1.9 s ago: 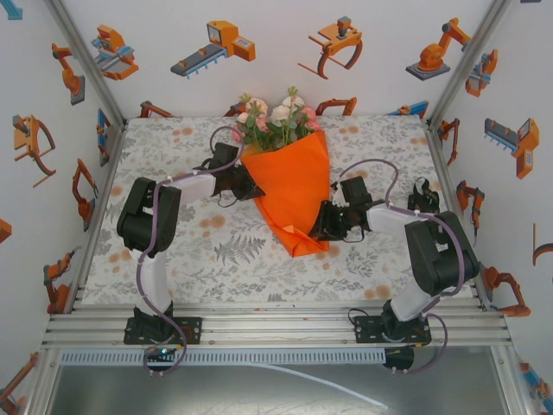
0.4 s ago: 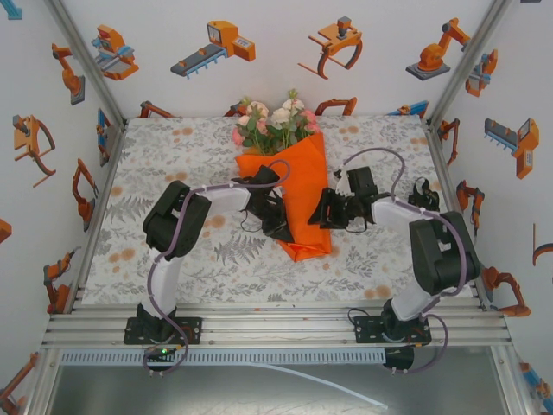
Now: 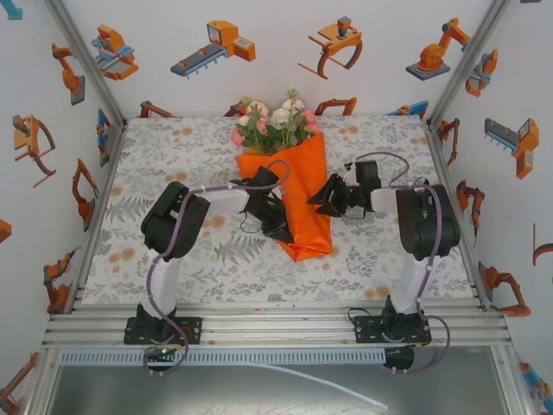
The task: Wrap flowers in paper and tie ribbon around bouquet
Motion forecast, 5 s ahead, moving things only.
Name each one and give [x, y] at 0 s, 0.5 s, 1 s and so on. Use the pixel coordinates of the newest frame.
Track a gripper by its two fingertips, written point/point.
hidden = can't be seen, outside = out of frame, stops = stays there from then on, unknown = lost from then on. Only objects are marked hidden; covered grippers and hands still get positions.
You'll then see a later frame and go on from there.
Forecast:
black printed ribbon: [423, 199] [423, 213] [423, 213] [423, 213] [423, 211] [423, 205] [423, 201] [423, 201] [423, 201] [423, 205] [423, 210]
robot's left gripper: [291, 232]/[292, 232] [289, 232]/[290, 232] [283, 236]/[284, 235] [281, 235]/[281, 235] [279, 231]/[279, 231] [279, 229]/[279, 229] [272, 196]/[277, 194] [297, 218]/[300, 218] [290, 235]/[292, 235] stops
robot's right gripper: [316, 192]/[322, 200] [323, 156]/[327, 165] [326, 132]/[330, 141] [330, 122]/[333, 131] [337, 149]/[341, 158] [325, 216]/[332, 224] [324, 216]/[330, 224] [324, 216]/[330, 224] [324, 205]/[330, 213] [331, 172]/[337, 180] [329, 135]/[334, 143]

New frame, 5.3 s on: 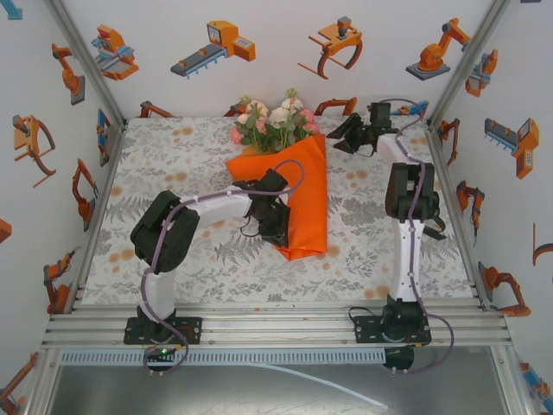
black printed ribbon: [423, 213] [423, 213] [423, 213] [422, 214] [412, 212] [378, 207] [357, 207] [340, 208] [321, 211] [310, 215] [301, 224]
robot's left gripper: [283, 232]/[290, 232] [277, 196]/[296, 197] [219, 166]/[245, 154] [224, 186]/[248, 175] [231, 196]/[256, 191] [278, 183]/[298, 184] [316, 177]/[331, 179] [305, 172]/[305, 172] [238, 178]/[238, 178] [229, 179]/[229, 179] [222, 178]/[222, 178]
robot's right gripper: [337, 128]/[342, 136] [356, 135]/[365, 142] [406, 162]/[420, 171] [414, 195]/[423, 203] [403, 207]/[403, 207] [352, 165]/[352, 165] [337, 165]/[337, 165] [368, 156]/[386, 169] [363, 209]/[381, 213] [347, 217]/[363, 218] [355, 212]/[355, 212]

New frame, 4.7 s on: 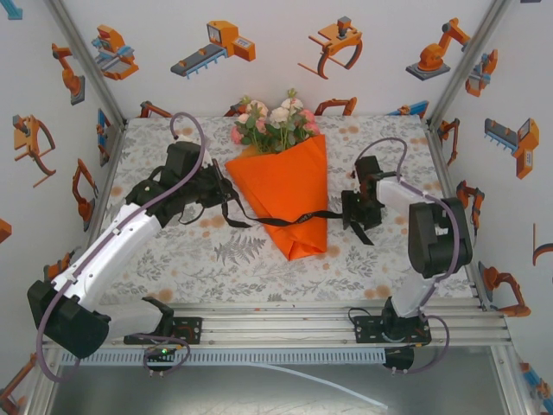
flower bouquet in orange paper: [283, 173] [283, 173] [283, 173] [283, 173] [283, 173] [283, 173] [283, 173] [283, 173] [283, 174] [284, 175] [285, 185]
black printed ribbon: [305, 217] [299, 228] [292, 239] [292, 263] [294, 271] stops
robot's left gripper: [228, 179]/[228, 179] [194, 175]/[194, 175] [104, 219]/[104, 219] [131, 250]/[134, 244] [193, 214]/[205, 202] [248, 220]/[269, 206] [257, 217]/[279, 205] [255, 223]/[269, 215] [261, 220]/[269, 214] [261, 217]/[261, 217] [259, 222]/[259, 222]
robot's right gripper: [346, 215]/[362, 216] [380, 190]/[380, 190] [513, 193]/[513, 193] [512, 214]/[516, 220] [413, 177]/[428, 197] [358, 231]/[375, 249] [332, 205]/[348, 217] [316, 200]/[329, 208] [315, 206]/[321, 211] [318, 210]/[321, 213] [319, 223]/[321, 225]

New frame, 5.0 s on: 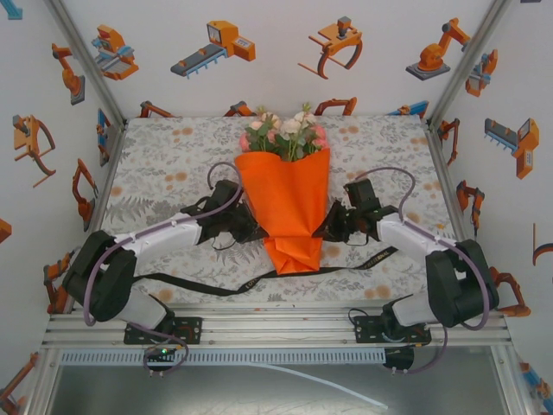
flower bouquet in orange paper: [285, 185] [285, 203] [286, 198] stops
black printed ribbon: [294, 271] [294, 271] [294, 271] [294, 271] [293, 271] [292, 271] [293, 269] [294, 266] [289, 252] [282, 236] [276, 219]
robot's left gripper: [259, 223]/[259, 223] [258, 243]/[258, 243] [249, 239]/[256, 236] [234, 237]/[251, 229] [181, 254]/[197, 237] [168, 282]/[182, 256] [142, 290]/[152, 260] [143, 288]/[151, 271] [155, 219]/[155, 219] [167, 196]/[167, 196] [194, 205]/[194, 205]
robot's right gripper: [319, 223]/[321, 225] [321, 250]/[324, 252] [320, 241]/[332, 250] [332, 225]/[347, 237] [391, 230]/[406, 247] [394, 236]/[394, 236] [393, 211]/[393, 211] [392, 211]/[392, 211] [393, 185]/[393, 185] [380, 178]/[380, 178] [239, 175]/[246, 175]

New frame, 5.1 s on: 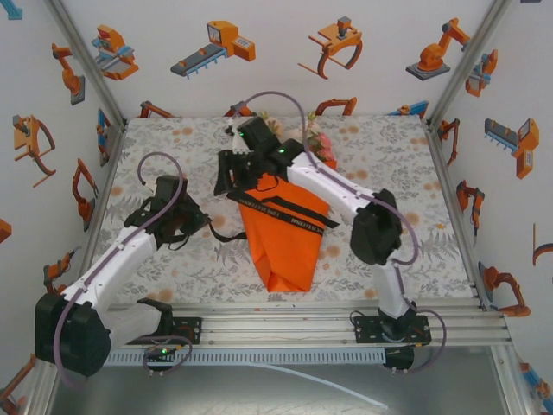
flower bouquet in orange paper: [286, 198] [286, 198] [286, 198] [286, 198] [286, 198] [286, 198] [272, 197] [264, 196] stops
black printed ribbon: [275, 216] [287, 208] [294, 214] [294, 214] [291, 212] [288, 210] [253, 202] [239, 211] [239, 213] [235, 216] [234, 216]
robot's left gripper: [197, 208]/[197, 208] [200, 210]/[200, 210] [203, 211]/[203, 211] [205, 212]/[205, 212] [205, 212]/[205, 212] [202, 212]/[202, 212] [209, 214]/[209, 214] [207, 218]/[207, 218] [198, 203]/[198, 203] [274, 173]/[289, 179] [169, 173]/[187, 164]
robot's right gripper: [216, 177]/[229, 177] [250, 138]/[275, 143] [252, 180]/[275, 176] [321, 186]/[341, 186] [279, 182]/[295, 182] [271, 177]/[271, 177] [211, 119]/[211, 119] [184, 150]/[197, 158] [241, 155]/[258, 157] [293, 180]/[311, 184] [300, 178]/[318, 183]

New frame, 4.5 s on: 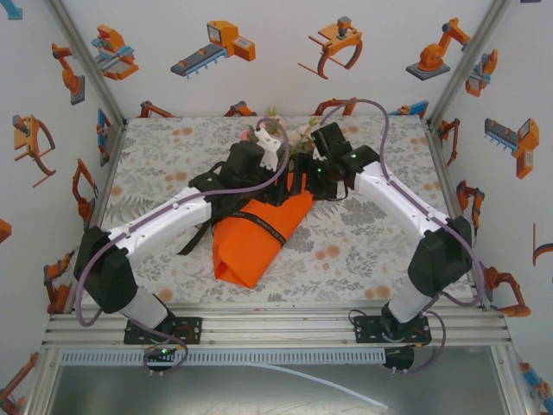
black printed ribbon: [235, 216] [234, 216] [233, 215] [233, 215] [232, 208] [245, 207] [253, 206] stops
robot's left gripper: [275, 173]/[289, 179] [168, 174]/[186, 166] [184, 223]/[202, 226] [199, 228]/[207, 230] [198, 184]/[198, 184] [295, 138]/[296, 138] [221, 128]/[236, 128] [185, 183]/[200, 178] [237, 179]/[250, 188] [250, 202]/[257, 217] [255, 209]/[257, 214]
robot's right gripper: [294, 180]/[312, 184] [299, 178]/[318, 183] [293, 176]/[311, 180] [295, 178]/[313, 183] [296, 178]/[314, 182] [317, 182]/[336, 189] [313, 182]/[332, 187] [300, 186]/[313, 183] [294, 173]/[294, 173] [291, 168]/[291, 168] [288, 171]/[288, 171]

